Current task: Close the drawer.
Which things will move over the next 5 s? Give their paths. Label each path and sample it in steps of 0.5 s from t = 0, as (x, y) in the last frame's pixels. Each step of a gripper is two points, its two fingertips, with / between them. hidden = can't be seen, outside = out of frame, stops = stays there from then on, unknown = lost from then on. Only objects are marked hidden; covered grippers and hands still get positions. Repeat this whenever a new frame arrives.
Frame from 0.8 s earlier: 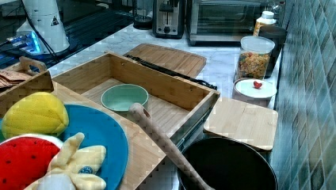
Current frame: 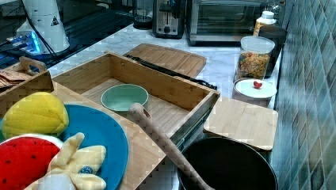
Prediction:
black robot gripper: outside outside (193, 51)/(196, 52) (193, 55)/(197, 56) (190, 64)/(194, 65) (186, 73)/(189, 74) (182, 78)/(185, 79) (178, 77)/(182, 78) (174, 76)/(178, 77) (171, 76)/(175, 77) (168, 76)/(172, 78)

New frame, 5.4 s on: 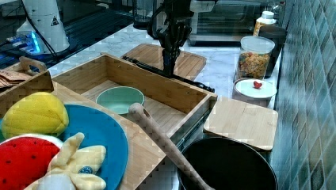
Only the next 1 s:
black robot gripper: (166, 77)/(170, 78) (157, 76)/(162, 78) (149, 76)/(153, 78)

